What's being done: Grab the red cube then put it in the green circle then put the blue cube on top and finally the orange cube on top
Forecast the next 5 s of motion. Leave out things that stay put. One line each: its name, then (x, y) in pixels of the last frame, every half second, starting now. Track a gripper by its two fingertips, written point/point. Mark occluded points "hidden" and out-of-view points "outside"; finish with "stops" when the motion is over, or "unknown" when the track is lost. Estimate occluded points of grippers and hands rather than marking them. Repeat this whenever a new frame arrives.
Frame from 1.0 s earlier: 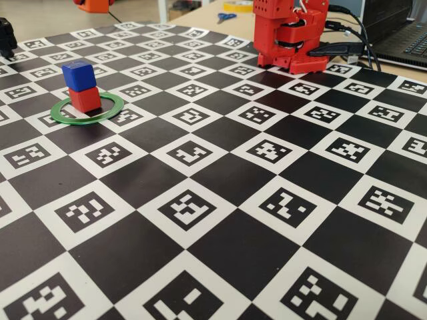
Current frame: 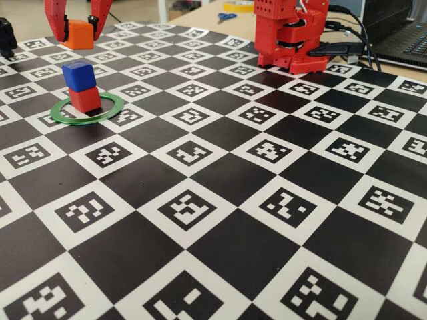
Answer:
orange cube: (77, 35) (68, 34) (69, 40) (71, 46) (73, 51) (70, 52) stops
red robot gripper: (63, 41)/(95, 39) (53, 40)/(86, 39) (54, 46)/(86, 45) (57, 52)/(89, 50) (57, 56)/(91, 55) (39, 54)/(91, 56) (36, 40)/(96, 45) (53, 7)/(109, 17) outside outside outside

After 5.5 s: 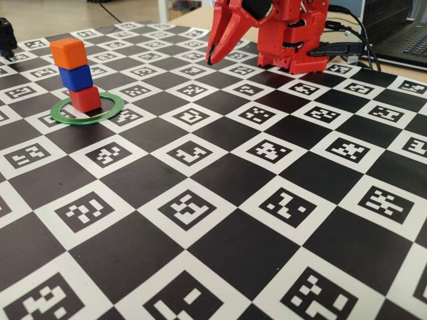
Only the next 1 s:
red robot gripper: (211, 65)/(207, 63) (219, 71)/(215, 70) (227, 77)/(223, 76)

